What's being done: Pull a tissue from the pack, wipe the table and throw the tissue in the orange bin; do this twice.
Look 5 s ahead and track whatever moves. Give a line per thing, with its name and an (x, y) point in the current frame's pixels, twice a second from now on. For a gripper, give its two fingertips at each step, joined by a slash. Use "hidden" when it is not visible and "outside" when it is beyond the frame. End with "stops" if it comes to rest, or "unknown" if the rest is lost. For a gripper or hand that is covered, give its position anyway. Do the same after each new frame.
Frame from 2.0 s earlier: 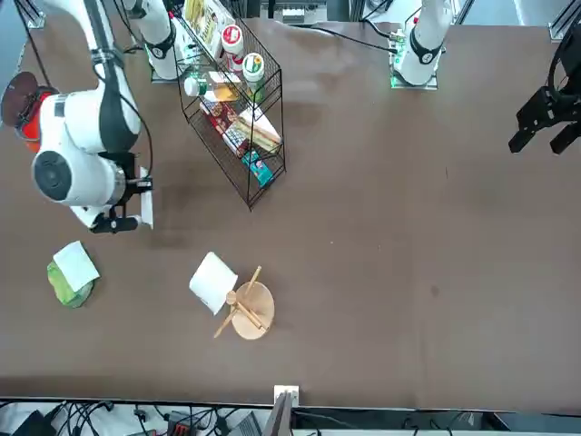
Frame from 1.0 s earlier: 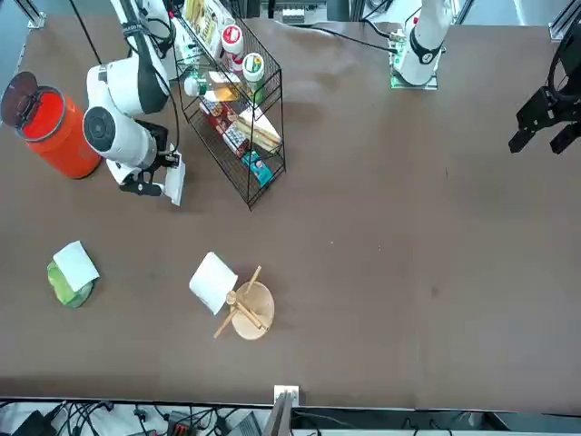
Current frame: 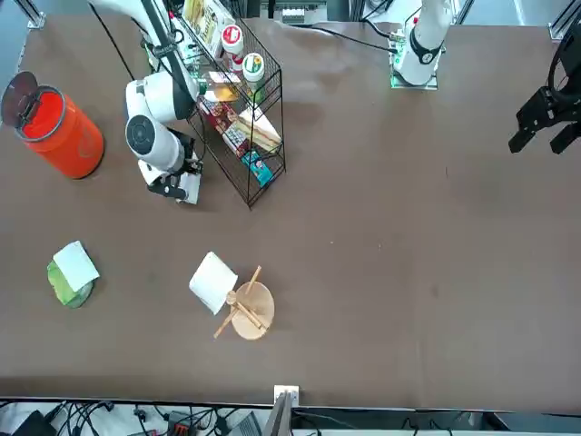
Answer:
white tissue: (189, 183) (192, 182) (193, 179) (192, 179) (191, 179) (190, 181) (190, 184) (190, 186) (191, 182) (186, 175) (165, 164)
left gripper: (194, 168)/(191, 169) (197, 169)/(193, 170) (197, 167)/(193, 168) (197, 168)/(193, 169) (196, 170)/(192, 171) (196, 172)/(192, 173) (196, 178)/(192, 178) (197, 180)/(193, 181) (194, 173)/(191, 174) (184, 163)/(181, 164) (159, 149)/(156, 150)

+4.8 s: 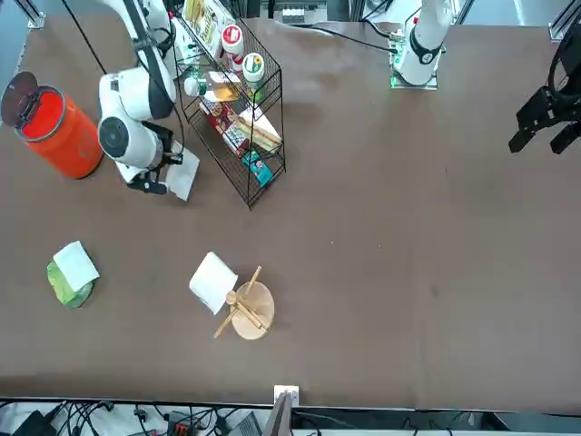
white tissue: (182, 172) (149, 156) (110, 143) (62, 124) (45, 120) (39, 123) (33, 125) (35, 130) (37, 131) (42, 120) hidden
left gripper: (176, 158)/(172, 159) (143, 139)/(139, 140) (100, 123)/(96, 124) (56, 105)/(52, 106) (43, 104)/(39, 105) (39, 109)/(35, 110) (35, 114)/(32, 114) (37, 118)/(34, 119) (38, 119)/(33, 121) (36, 110)/(22, 113) (44, 108)/(15, 115)

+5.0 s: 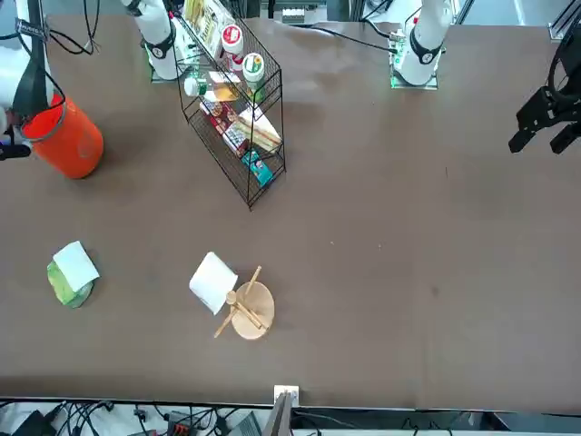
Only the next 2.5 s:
left gripper: (44, 108)/(15, 115) (42, 109)/(13, 116) (35, 128)/(4, 130) (35, 145)/(0, 145) (58, 151)/(18, 152) (69, 139)/(28, 141)

